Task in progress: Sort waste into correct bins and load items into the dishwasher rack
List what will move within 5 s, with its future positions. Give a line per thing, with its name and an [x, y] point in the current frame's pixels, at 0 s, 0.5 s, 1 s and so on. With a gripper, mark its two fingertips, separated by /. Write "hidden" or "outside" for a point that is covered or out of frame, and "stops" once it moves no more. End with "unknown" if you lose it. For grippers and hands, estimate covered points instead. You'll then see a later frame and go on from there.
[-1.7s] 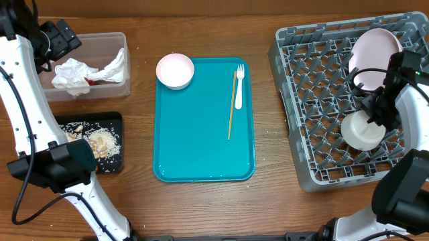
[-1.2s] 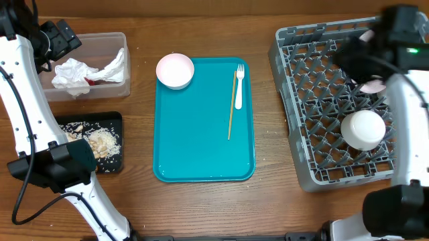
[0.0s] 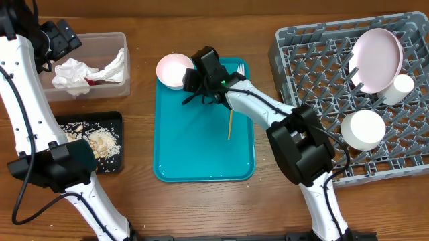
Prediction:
small pink bowl: [175, 71] [183, 77] [191, 84] [200, 90] hidden hidden hidden [204, 97] [254, 60] [357, 57] [412, 89]
robot's right gripper: [185, 80]/[201, 83] [198, 89]/[207, 91] [226, 75]/[234, 77] [183, 102]/[192, 97] [180, 106]/[190, 97] [184, 112]/[193, 103] [187, 109]/[191, 105] [191, 107]/[191, 106] [221, 58]/[221, 58] [363, 38]/[363, 38] outside

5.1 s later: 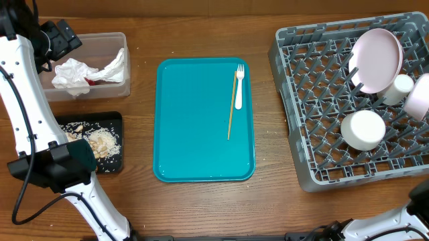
small pink bowl: [420, 97] [411, 100] [407, 98] [413, 89] [410, 97] [411, 94] [409, 95] [409, 95] [406, 99] [402, 105] [401, 107]
robot's right gripper: outside [416, 88]/[416, 88] [418, 92]/[418, 92] [426, 83]/[426, 83] [417, 89]/[417, 89] [414, 86]/[414, 86] [411, 85]/[411, 85] [409, 88]/[409, 88] [417, 96]/[419, 100] [387, 93]/[398, 104] [384, 93]/[402, 103]

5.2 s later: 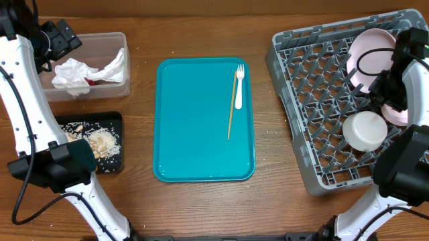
small pink bowl: [400, 108] [407, 106] [402, 101] [396, 96] [395, 97] [392, 95] [393, 100] [398, 107] [403, 116] [408, 125] [405, 122]
robot's right gripper: [381, 100]/[394, 107] [396, 88]/[397, 88] [401, 83]/[401, 83] [399, 89]/[399, 89] [397, 90]/[397, 90] [396, 89]/[396, 89] [393, 96]/[393, 101] [427, 115]/outside [428, 106]/outside [424, 125]/[424, 126] [403, 110]/[403, 111]

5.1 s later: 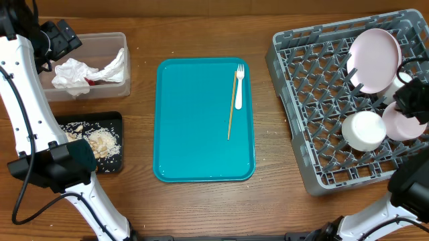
wooden chopstick: [232, 105] [232, 105] [232, 105] [232, 105] [232, 105] [232, 105] [232, 105] [231, 105] [233, 104] [244, 93] [275, 85]
robot's right gripper: [397, 107]/[398, 108] [410, 110]/[412, 112] [399, 111]/[401, 114] [359, 58]/[369, 71] [220, 63]/[252, 65] [216, 104]/[229, 105] [223, 110]/[237, 112] [227, 111]/[234, 112] [232, 115]/[233, 116] [261, 83]/[261, 83] [300, 67]/[304, 66]

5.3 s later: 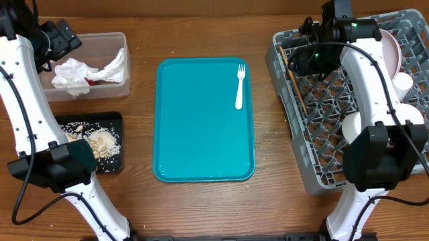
white plastic fork: [240, 86] [240, 86] [240, 86] [240, 86] [232, 85] [248, 80] [280, 81] hidden hidden hidden hidden
robot's right gripper: [294, 70]/[305, 68] [236, 75]/[266, 74] [220, 93]/[248, 95] [224, 94]/[245, 96] [231, 94]/[232, 94] [257, 70]/[257, 71] [303, 62]/[304, 62] [290, 77]/[306, 77] [279, 85]/[291, 83] [285, 76]/[288, 76] [285, 75]/[292, 75]

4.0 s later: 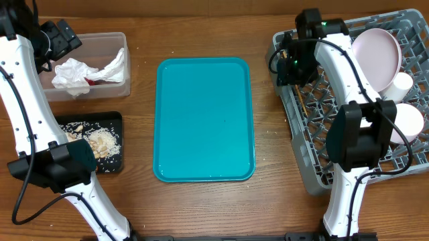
wooden chopstick: [294, 83] [296, 80] [298, 77] [299, 75] [299, 77] stops
robot's right gripper: [279, 85]/[291, 83] [285, 76]/[288, 76] [285, 75]/[292, 75] [288, 71]/[291, 71] [279, 59]/[292, 61] [238, 88]/[249, 89] [244, 95]/[256, 96] [246, 94]/[252, 94] [248, 91]/[252, 91] [248, 91]/[250, 90] [244, 97]/[257, 96]

